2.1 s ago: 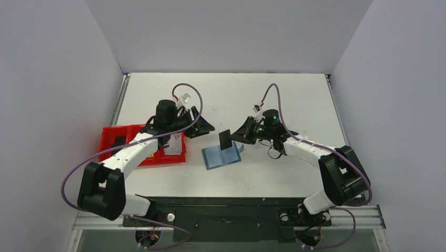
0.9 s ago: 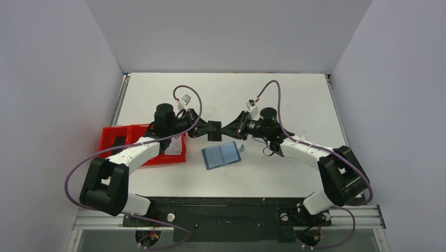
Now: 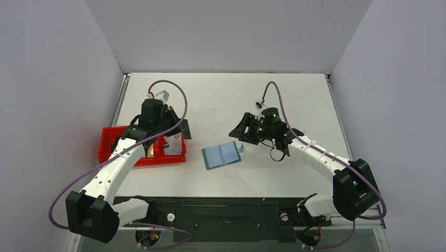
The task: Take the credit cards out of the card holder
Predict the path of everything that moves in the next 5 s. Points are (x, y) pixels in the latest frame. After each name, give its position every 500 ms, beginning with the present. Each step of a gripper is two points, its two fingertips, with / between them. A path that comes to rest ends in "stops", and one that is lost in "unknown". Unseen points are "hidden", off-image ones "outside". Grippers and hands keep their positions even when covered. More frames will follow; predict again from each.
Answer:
black card: (185, 129) hidden hidden hidden hidden hidden (118, 145) stops
robot's left gripper: (186, 126)/(186, 126) (138, 127)/(138, 127) (121, 134)/(121, 134) (114, 141)/(119, 140) (118, 137)/(124, 135) (159, 132)/(165, 130) (184, 137)/(190, 135) (185, 138)/(191, 135) (185, 138)/(190, 136) (187, 142)/(193, 140) (200, 153)/(204, 151)
robot's right gripper: (230, 135)/(237, 138) (231, 140)/(239, 143) (232, 144)/(240, 146) (229, 147)/(237, 149) (229, 146)/(237, 148) (229, 146)/(238, 147) (224, 152)/(234, 152) (214, 156)/(224, 154) (212, 161)/(221, 158) (215, 159)/(217, 158) (216, 158)/(216, 158)

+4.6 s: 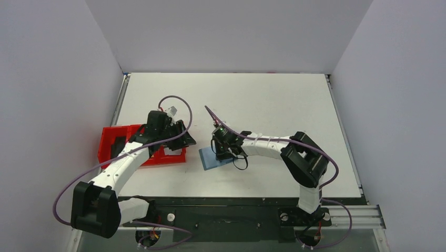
robot's left gripper: (189, 144)/(195, 142) (202, 155)/(207, 153) (205, 159)/(209, 158) (207, 159)/(210, 158) (213, 158)/(213, 158) (213, 156)/(213, 156) (214, 155)/(214, 155) (220, 152)/(220, 152) (223, 152)/(226, 151) (225, 147)/(231, 145) (221, 144)/(228, 142)
robot's right gripper: (216, 159)/(217, 159) (216, 158)/(216, 158) (216, 158)/(216, 158) (216, 158)/(216, 158) (216, 158)/(216, 158) (217, 148)/(219, 148) (228, 150)/(231, 151) (229, 152)/(230, 152) (229, 153)/(229, 154) (232, 145)/(233, 145) (233, 147)/(234, 147)

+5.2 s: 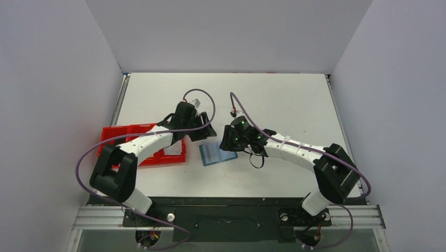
robot's left gripper: (208, 137)/(215, 134) (184, 140)/(191, 135) (184, 141)/(191, 137) (191, 147)/(199, 143) (205, 154)/(211, 152) (209, 154)/(214, 152) (212, 152)/(212, 152) (217, 147)/(217, 147) (229, 149)/(229, 149) (233, 157)/(238, 156) (229, 146)/(235, 145)
robot's right gripper: (220, 147)/(224, 147) (210, 154)/(216, 153) (209, 155)/(216, 153) (215, 154)/(215, 154) (215, 153)/(215, 153) (216, 153)/(216, 153) (216, 152)/(220, 153) (222, 143)/(227, 145) (236, 142)/(242, 144) stops

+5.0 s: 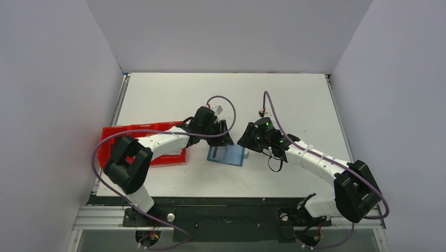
silver card with black stripe: (218, 152) (218, 152) (220, 151) (223, 151) (225, 151) (225, 151) (226, 151) (228, 151) (231, 151) (235, 152) (236, 153)
robot's left gripper: (227, 144)/(232, 143) (214, 147)/(216, 146) (215, 152)/(215, 152) (217, 152)/(217, 152) (218, 152)/(218, 152) (218, 152)/(218, 152) (218, 152)/(218, 152) (219, 152)/(219, 152) (219, 152)/(219, 152) (219, 152)/(219, 152) (220, 147)/(220, 147)
robot's right gripper: (239, 143)/(244, 145) (222, 150)/(227, 152) (221, 149)/(225, 151) (224, 150)/(227, 151) (228, 151)/(229, 152) (229, 150)/(230, 151) (229, 151)/(229, 151) (232, 151)/(232, 151) (236, 151)/(236, 151) (238, 152)/(238, 152) (240, 153)/(240, 153)

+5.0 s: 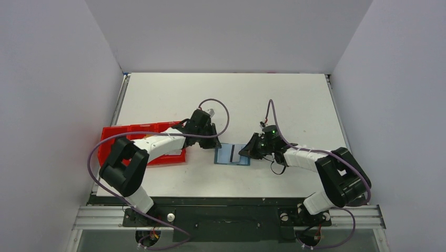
silver card with black stripe: (236, 153) (238, 150) (236, 146) (234, 140) (232, 137) (232, 136) (229, 134) (198, 126) (173, 134) (171, 143) (173, 146)
robot's left gripper: (220, 146)/(221, 146) (219, 146)/(225, 145) (222, 140)/(227, 137) (226, 139)/(230, 136) (227, 139)/(231, 135) (231, 136)/(232, 135) (230, 138)/(230, 138) (198, 125)/(198, 125) (163, 136)/(163, 136) (166, 141)/(166, 141) (165, 142)/(172, 141)
robot's right gripper: (240, 153)/(240, 153) (241, 149)/(241, 149) (239, 142)/(239, 142) (237, 139)/(237, 139) (236, 136)/(236, 136) (236, 135)/(236, 135) (238, 135)/(242, 139) (249, 137)/(256, 140) (246, 138)/(253, 141) stops

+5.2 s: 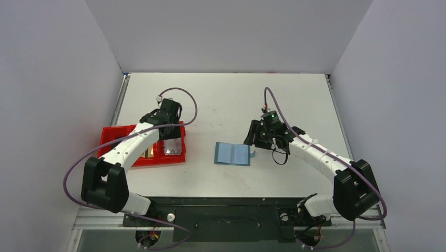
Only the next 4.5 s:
robot's left gripper: (167, 137)/(175, 136) (186, 135)/(193, 133) (197, 145)/(204, 144) (198, 144)/(205, 143) (201, 145)/(207, 144) (210, 155)/(215, 153) (214, 153)/(220, 152) (215, 153)/(215, 153) (217, 151)/(217, 151) (217, 149)/(217, 149)
robot's right gripper: (245, 143)/(253, 145) (227, 148)/(235, 149) (219, 153)/(230, 153) (220, 154)/(230, 153) (225, 152)/(227, 152) (227, 153)/(227, 153) (227, 153)/(227, 153) (227, 152)/(227, 152) (226, 151)/(230, 152) (241, 142)/(247, 143)

